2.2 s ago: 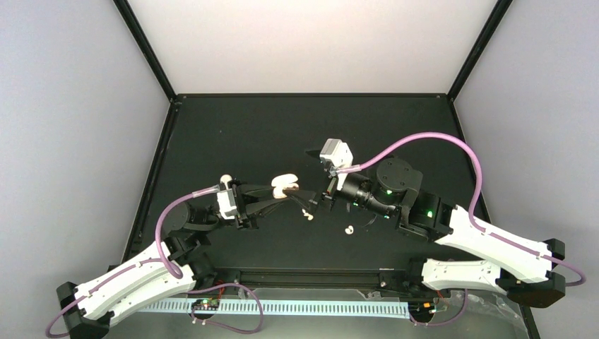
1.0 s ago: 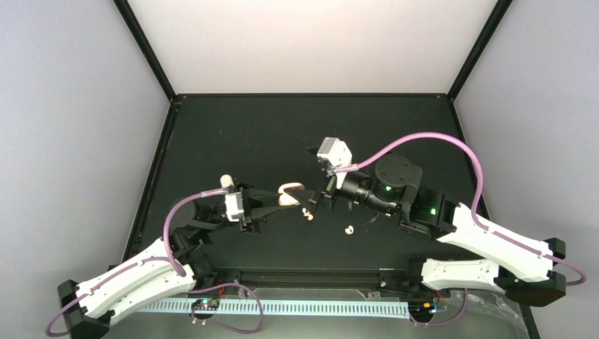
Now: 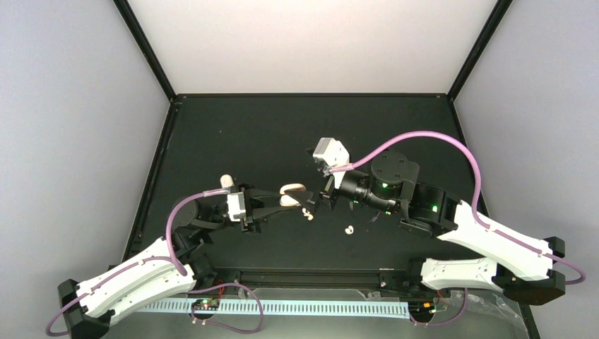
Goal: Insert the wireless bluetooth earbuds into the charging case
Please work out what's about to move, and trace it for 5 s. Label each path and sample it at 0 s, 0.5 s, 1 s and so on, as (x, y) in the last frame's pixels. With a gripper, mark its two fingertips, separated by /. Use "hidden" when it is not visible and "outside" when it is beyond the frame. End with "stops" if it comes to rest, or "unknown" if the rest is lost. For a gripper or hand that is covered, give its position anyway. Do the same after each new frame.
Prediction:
cream charging case: (292, 195) (292, 197) (293, 198) (290, 198) (277, 190) (261, 189) stops
left gripper: (289, 196)/(292, 208) (289, 198)/(292, 210) (290, 199)/(293, 211) (287, 199)/(290, 211) (275, 192)/(280, 202) (259, 192)/(264, 201) stops
right gripper: (285, 192)/(307, 151) (286, 191)/(308, 150) (289, 192)/(310, 151) (294, 192)/(317, 152) (315, 185)/(340, 146) (306, 210)/(313, 200) (308, 221)/(307, 209) (310, 222)/(304, 212) (313, 220)/(307, 209) (317, 207)/(312, 196) (315, 208)/(308, 198)

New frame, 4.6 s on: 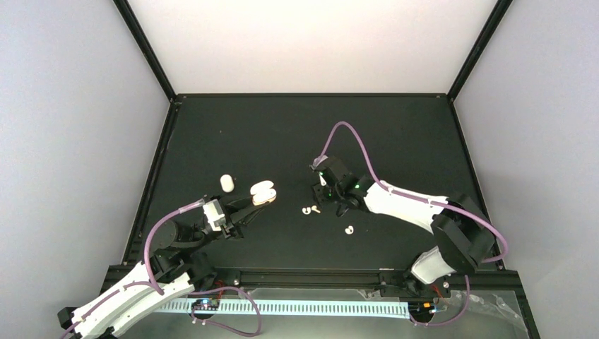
right gripper: (318, 204)/(314, 193) (314, 210)/(308, 199) (314, 213)/(307, 204) (314, 216)/(308, 208) (314, 215)/(308, 208) (314, 215)/(308, 208) (317, 215)/(312, 208) stops

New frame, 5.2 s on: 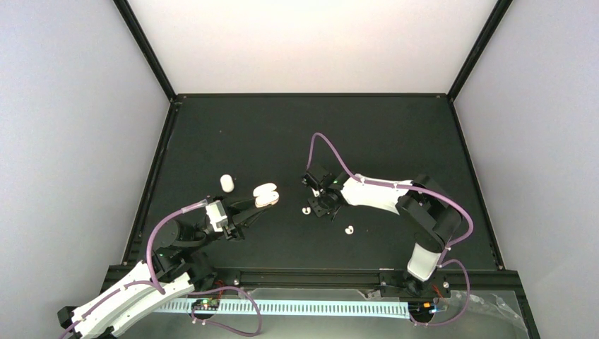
cream charging case: (266, 195) (266, 195) (266, 195) (267, 195) (267, 195) (279, 187) (298, 184) (310, 182) (314, 176) (313, 173) (313, 171)
cream stemmed earbud: hidden (326, 212) (326, 212) (326, 212) hidden (326, 168) (329, 163) (328, 165) (325, 164) stops
left gripper: (264, 198)/(270, 206) (264, 198)/(270, 206) (264, 198)/(270, 206) (265, 198)/(270, 206) (265, 198)/(270, 206) (278, 189)/(282, 199) (296, 185)/(299, 196) (307, 184)/(311, 194) (312, 178)/(316, 188) (311, 175)/(315, 185) (311, 173)/(315, 183)
right gripper: (319, 216)/(315, 210) (321, 214)/(316, 210) (321, 214)/(316, 210) (322, 214)/(317, 210) (325, 200)/(321, 195) (325, 168)/(323, 161) (327, 167)/(328, 161) (326, 168)/(328, 162) (324, 168)/(325, 161) stops

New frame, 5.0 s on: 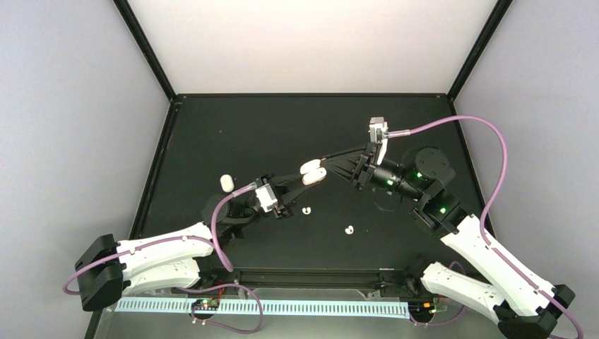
cream charging case: (313, 171) (314, 169) (314, 166) (311, 161) (311, 154) stops
cream stemmed earbud: (323, 160) (324, 158) (325, 158) (329, 159) (334, 151) (329, 150) (325, 149) stops
left gripper: (311, 173)/(315, 183) (312, 171)/(317, 180) (312, 168)/(317, 178) (309, 162)/(315, 171) (308, 157)/(315, 166) stops
right gripper: (322, 164)/(323, 157) (323, 162)/(324, 155) (324, 160)/(325, 155) (328, 157)/(330, 151) (332, 149)/(335, 143) (328, 147)/(330, 141) (324, 146)/(326, 140) stops

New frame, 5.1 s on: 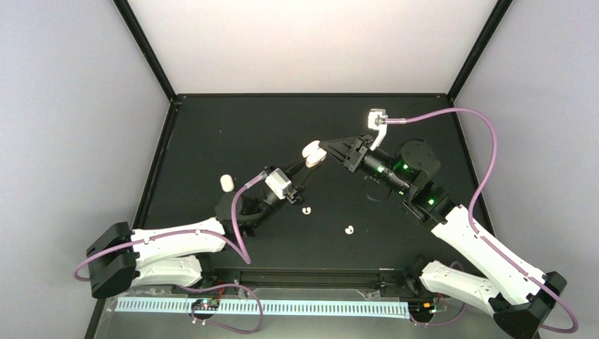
cream charging case: (314, 154) (314, 154) (307, 158) (315, 182) (317, 181) (317, 178) stops
cream stemmed earbud: (321, 149) (319, 151) (317, 151) (328, 178) stops
left gripper: (312, 155)/(318, 165) (312, 155)/(318, 165) (305, 160)/(312, 169) (312, 183)/(316, 194) (314, 182)/(317, 193) (314, 179)/(318, 189) stops
right gripper: (320, 146)/(321, 141) (318, 149)/(320, 144) (333, 153)/(337, 147) (331, 164)/(347, 152) (329, 170)/(346, 156) (330, 172)/(346, 157) (332, 172)/(348, 158) (333, 171)/(350, 157) (333, 172)/(351, 158) (332, 173)/(348, 160) (331, 174)/(345, 162)

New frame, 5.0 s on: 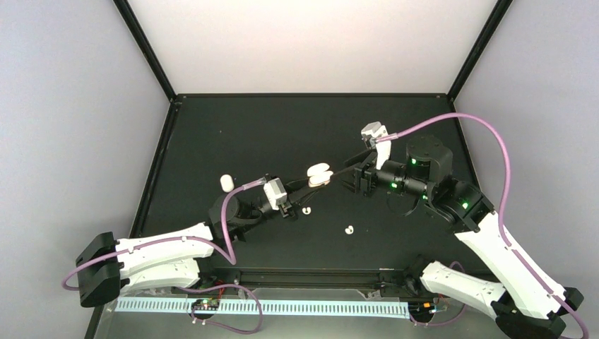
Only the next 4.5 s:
cream charging case: (319, 175) (320, 177) (320, 181) (316, 194) (315, 190) (307, 143) (304, 155) (299, 160) stops
cream stemmed earbud: (328, 174) (326, 179) (326, 184) (322, 196) hidden hidden hidden hidden hidden hidden
left gripper: (316, 177)/(321, 187) (318, 179)/(321, 189) (317, 183)/(321, 194) (314, 194)/(317, 205) (313, 186)/(316, 196) (306, 141)/(310, 149) (304, 150)/(305, 159) (294, 152)/(295, 162) (266, 153)/(269, 166) (236, 169)/(236, 180)
right gripper: (330, 174)/(344, 162) (327, 176)/(342, 163) (327, 173)/(343, 157) (325, 167)/(340, 151) (322, 182)/(332, 171) (340, 180)/(354, 195) (338, 185)/(351, 199) (339, 182)/(352, 197) (336, 182)/(350, 198) (331, 184)/(345, 199)

